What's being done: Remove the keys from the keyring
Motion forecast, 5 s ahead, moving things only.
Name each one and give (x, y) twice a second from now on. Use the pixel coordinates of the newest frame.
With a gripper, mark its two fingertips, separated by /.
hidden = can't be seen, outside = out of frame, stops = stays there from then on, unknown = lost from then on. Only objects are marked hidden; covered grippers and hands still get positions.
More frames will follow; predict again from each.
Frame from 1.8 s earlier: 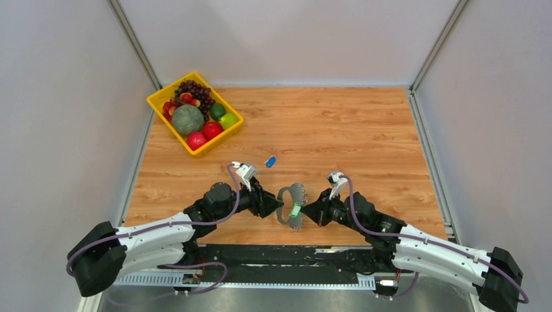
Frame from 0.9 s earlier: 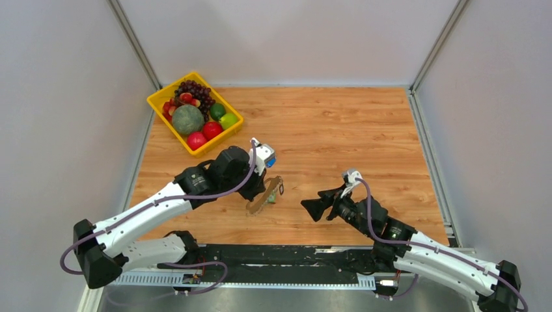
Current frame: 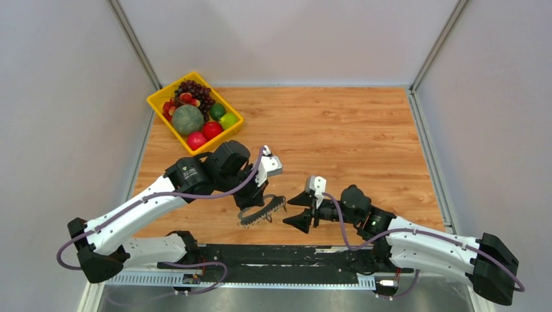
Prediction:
large metal keyring with tagged keys: (262, 210) (261, 211) (262, 212) (266, 203) (283, 198) (286, 201) (273, 212) (279, 216) (286, 220) (278, 214) (274, 210)
robot's left gripper: (264, 205)/(264, 205) (264, 205)/(264, 205) (263, 206)/(263, 206) (264, 196)/(264, 196) (270, 194)/(272, 197) (264, 184)/(275, 196) (260, 185)/(268, 197) (270, 210)/(270, 211) (272, 214)/(272, 217) (271, 215)/(271, 215) (274, 213)/(274, 218)
robot's right gripper: (283, 220)/(287, 203) (280, 218)/(282, 206) (280, 214)/(280, 214) (293, 202)/(293, 202) (294, 195)/(294, 195) (284, 191)/(284, 191) (284, 204)/(284, 204) (284, 209)/(284, 209) (283, 210)/(283, 210) (282, 206)/(282, 206) (283, 203)/(283, 203)

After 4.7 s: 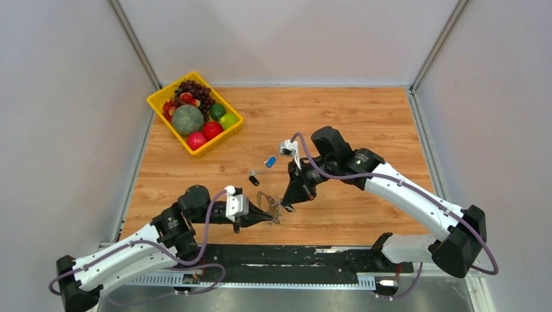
large metal keyring with tagged keys: (270, 208) (277, 211) (284, 215) (281, 218) (279, 216) (276, 213) (275, 218) (272, 217) stops
robot's left gripper: (273, 218)/(273, 218) (276, 209)/(278, 217) (279, 203)/(280, 211) (282, 211)/(282, 213) (282, 208)/(283, 215) (282, 202)/(284, 209) (283, 203)/(283, 205) (277, 206)/(277, 206) (276, 205)/(276, 205) (275, 203)/(275, 203) (274, 201)/(274, 201)

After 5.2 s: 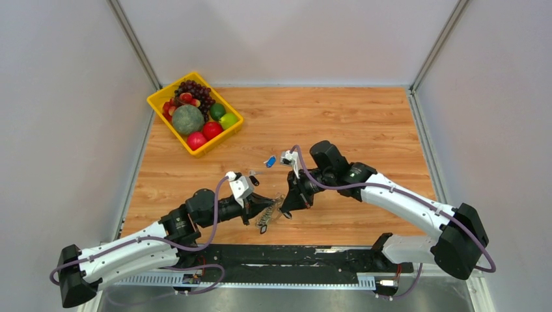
robot's left gripper: (273, 200)/(273, 200) (273, 199)/(273, 199) (280, 202)/(280, 202) (276, 199)/(276, 199) (271, 200)/(271, 200) (269, 198)/(269, 198) (272, 197)/(272, 197) (273, 195)/(273, 195) (275, 192)/(275, 192) (274, 187)/(274, 187) (269, 187)/(269, 187)

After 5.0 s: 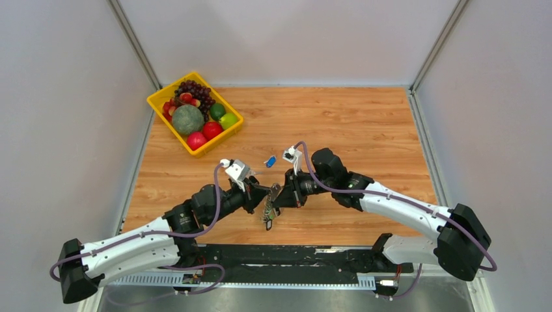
large metal keyring with tagged keys: (272, 206) (273, 197) (279, 205) (282, 209) (283, 210) (282, 211) (280, 216) (278, 220) (280, 220) (283, 219) (287, 217)
robot's left gripper: (269, 187)/(269, 187) (267, 181)/(267, 181) (274, 189)/(274, 189) (278, 193)/(278, 193) (278, 192)/(278, 192) (279, 192)/(279, 192) (277, 192)/(280, 198) (282, 202)/(283, 209) (284, 205)/(285, 210) (279, 202)/(281, 215) (275, 201)/(278, 210)
robot's right gripper: (273, 205)/(273, 205) (276, 214)/(278, 210) (285, 191)/(286, 186) (279, 192)/(281, 187) (278, 195)/(280, 191) (279, 193)/(279, 193) (279, 197)/(279, 197) (278, 204)/(278, 204) (280, 206)/(280, 206) (281, 198)/(281, 198) (289, 200)/(289, 200)

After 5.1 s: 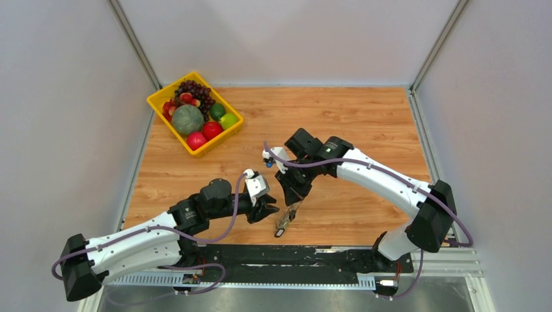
robot's left gripper: (276, 201)/(279, 209) (281, 206)/(283, 213) (287, 208)/(288, 214) (286, 206)/(288, 212) (291, 208)/(291, 214) (291, 211)/(291, 211) (287, 208)/(287, 208) (279, 198)/(279, 198) (280, 201)/(280, 201) (283, 203)/(283, 203) (286, 208)/(286, 208)
robot's right gripper: (288, 203)/(288, 203) (289, 206)/(289, 206) (289, 207)/(289, 207) (291, 205)/(291, 205) (290, 208)/(290, 208) (290, 209)/(290, 209) (292, 208)/(295, 199) (296, 218)/(300, 208) (285, 209)/(290, 198) (290, 216)/(294, 200) (291, 221)/(293, 207)

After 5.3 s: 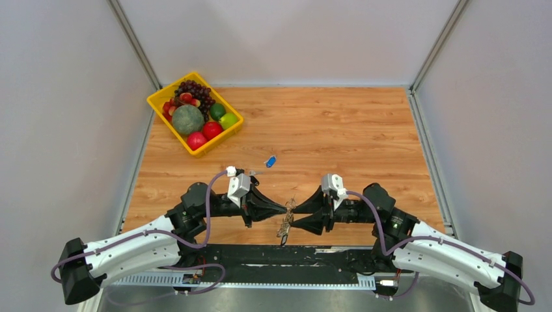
large metal keyring with tagged keys: (285, 221) (285, 221) (285, 220) (285, 219) (285, 220) (286, 221) (283, 217) (286, 212) (286, 209) (281, 209) (281, 209)
robot's left gripper: (286, 209)/(286, 209) (286, 210)/(286, 210) (286, 210)/(286, 210) (284, 208)/(284, 208) (284, 211)/(284, 211) (285, 208)/(285, 208) (288, 203)/(288, 203) (285, 200)/(285, 200) stops
robot's right gripper: (290, 223)/(290, 212) (287, 225)/(287, 216) (289, 220)/(289, 220) (292, 217)/(292, 217) (293, 211)/(293, 210) (290, 208)/(290, 208) (294, 209)/(294, 209) (297, 203)/(297, 203) (294, 198)/(294, 198) (294, 202)/(294, 202) (292, 206)/(292, 206)

